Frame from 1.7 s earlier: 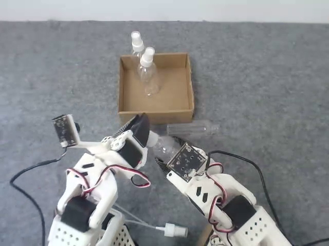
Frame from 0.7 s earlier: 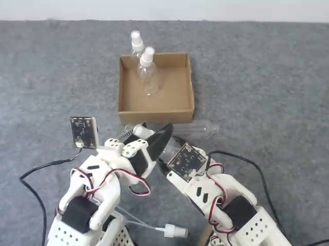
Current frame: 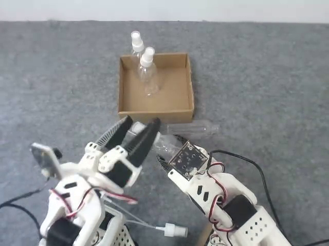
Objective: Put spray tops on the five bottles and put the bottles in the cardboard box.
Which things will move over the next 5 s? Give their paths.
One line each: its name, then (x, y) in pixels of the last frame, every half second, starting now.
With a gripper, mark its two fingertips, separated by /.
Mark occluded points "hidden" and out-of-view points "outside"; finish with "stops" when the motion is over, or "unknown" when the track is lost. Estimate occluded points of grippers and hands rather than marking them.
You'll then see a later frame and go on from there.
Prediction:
clear bottle with white spray top: (160, 143) (160, 143) (157, 148) (152, 156) (153, 157) (157, 159) (157, 158) (156, 156) (159, 157) (161, 158) (169, 147)
left gripper: (129, 116)/(158, 119) (97, 105)/(122, 97) (92, 101)/(115, 90) (103, 100)/(127, 92) (109, 100)/(133, 93) (125, 106)/(152, 104) (118, 106)/(145, 104) (105, 105)/(133, 101) (121, 113)/(148, 112) (130, 119)/(157, 119) (92, 119)/(115, 108)
right gripper: (157, 155)/(174, 135) (157, 155)/(174, 135) (151, 159)/(168, 138) (142, 166)/(158, 143) (142, 166)/(158, 143) (144, 167)/(159, 145) (145, 166)/(160, 144) (146, 164)/(161, 142) (147, 164)/(162, 141) (147, 164)/(162, 141) (155, 153)/(173, 132)

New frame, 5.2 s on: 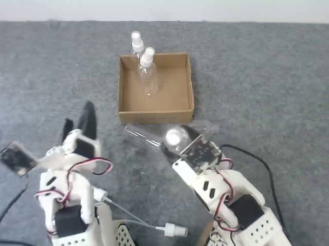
clear bottle with white spray top: (175, 139) (176, 115) (170, 82) (172, 59) (174, 49) (173, 50) (173, 54) (174, 56) (175, 57) (177, 58) (176, 60)
left gripper: (68, 119)/(89, 101) (55, 124)/(71, 103) (52, 125)/(67, 104) stops
right gripper: (161, 146)/(181, 125) (160, 119)/(184, 99) (155, 86)/(179, 70) (159, 63)/(182, 54) (162, 52)/(184, 48) (162, 53)/(184, 50) (162, 57)/(184, 53) (163, 59)/(185, 55) (165, 60)/(186, 56) (166, 60)/(187, 56) (162, 61)/(191, 53)

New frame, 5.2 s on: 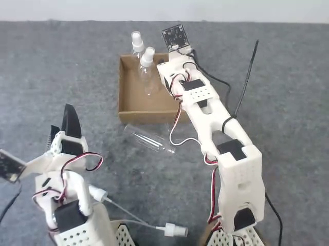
right gripper: (159, 61)/(192, 52) (159, 64)/(193, 54) (162, 69)/(193, 59) (166, 76)/(195, 66) (172, 86)/(202, 76) (181, 105)/(212, 101) (181, 110)/(209, 114) (180, 116)/(207, 126) (177, 117)/(203, 129) (180, 117)/(203, 130) (187, 129)/(203, 126)

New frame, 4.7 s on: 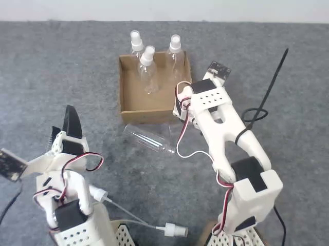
right gripper: (182, 118)/(204, 131) (190, 136)/(203, 122) (190, 136)/(204, 124) (190, 135)/(205, 126) (193, 138)/(209, 129) (201, 143)/(216, 132) (210, 149)/(225, 135) (219, 156)/(233, 139) (220, 151)/(236, 137) (219, 149)/(235, 135) (217, 152)/(233, 138)

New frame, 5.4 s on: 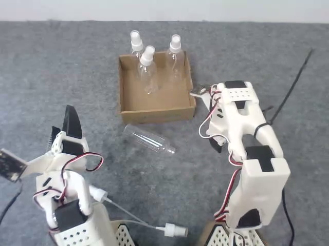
clear bottle without top: hidden hidden hidden hidden (220, 153) (230, 149) (242, 145) (250, 143) (263, 145) (268, 143) (275, 143)
left gripper: (53, 127)/(69, 105) (53, 127)/(69, 105) (54, 127)/(71, 107) (54, 127)/(75, 109) (54, 128)/(78, 112) (80, 138)/(110, 129) (98, 153)/(122, 164) (122, 161)/(133, 183) (141, 186)/(144, 211) (153, 202)/(151, 227) (166, 213)/(161, 236)
right gripper: (220, 153)/(234, 140) (220, 158)/(235, 146) (217, 158)/(233, 147) (212, 154)/(230, 145) (208, 150)/(227, 142) (219, 143)/(239, 139) (230, 138)/(251, 137) (238, 136)/(259, 136) (253, 136)/(274, 139) (260, 134)/(280, 140) (268, 134)/(288, 141)

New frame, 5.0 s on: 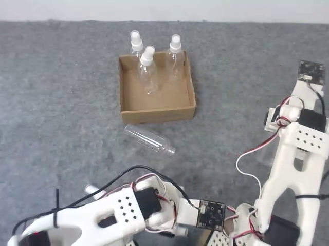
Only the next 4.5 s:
clear bottle without top: (275, 143) (276, 143) (280, 143) (283, 143) (283, 143) (281, 143) (279, 143) (278, 143) (277, 142) (267, 140)
left gripper: (166, 213)/(161, 236) (167, 220)/(164, 236) (168, 224)/(166, 235) (166, 214)/(164, 225) (162, 197)/(162, 207) (157, 187)/(159, 196) (151, 176)/(155, 186) (149, 171)/(154, 180) (150, 169)/(154, 178) (140, 159)/(147, 166)
right gripper: (268, 134)/(288, 141) (270, 134)/(290, 142) (274, 134)/(294, 143) (277, 134)/(296, 143) (277, 134)/(296, 143) (274, 134)/(294, 143) (272, 133)/(292, 142) (271, 133)/(291, 141) (270, 133)/(290, 140) (258, 131)/(279, 136)

